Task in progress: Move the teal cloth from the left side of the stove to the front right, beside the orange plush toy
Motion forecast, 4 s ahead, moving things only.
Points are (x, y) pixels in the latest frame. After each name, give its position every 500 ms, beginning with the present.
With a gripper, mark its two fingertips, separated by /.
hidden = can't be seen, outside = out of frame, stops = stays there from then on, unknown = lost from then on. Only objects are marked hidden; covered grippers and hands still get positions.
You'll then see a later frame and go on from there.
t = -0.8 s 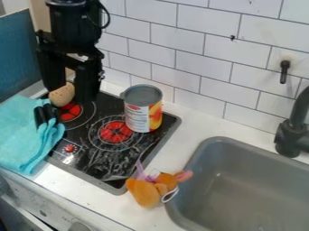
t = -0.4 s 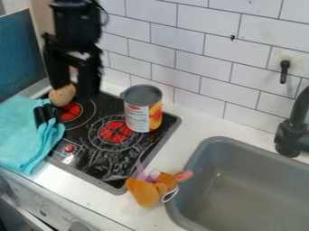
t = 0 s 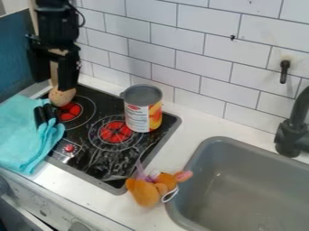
teal cloth: (23, 133) (23, 133) (23, 133) (24, 134) (26, 138) (47, 159) (88, 180) (98, 160) (99, 156)
orange plush toy: (154, 188) (154, 188) (154, 188) (154, 188) (154, 188) (155, 188) (156, 186) (161, 175) (162, 173)
black robot gripper: (42, 81)/(67, 91) (27, 92)/(49, 102) (12, 103)/(31, 112) (0, 115)/(19, 123) (0, 128)/(25, 134) (21, 159)/(50, 164) (66, 182)/(98, 184) (66, 136)/(97, 141) (46, 102)/(76, 104)

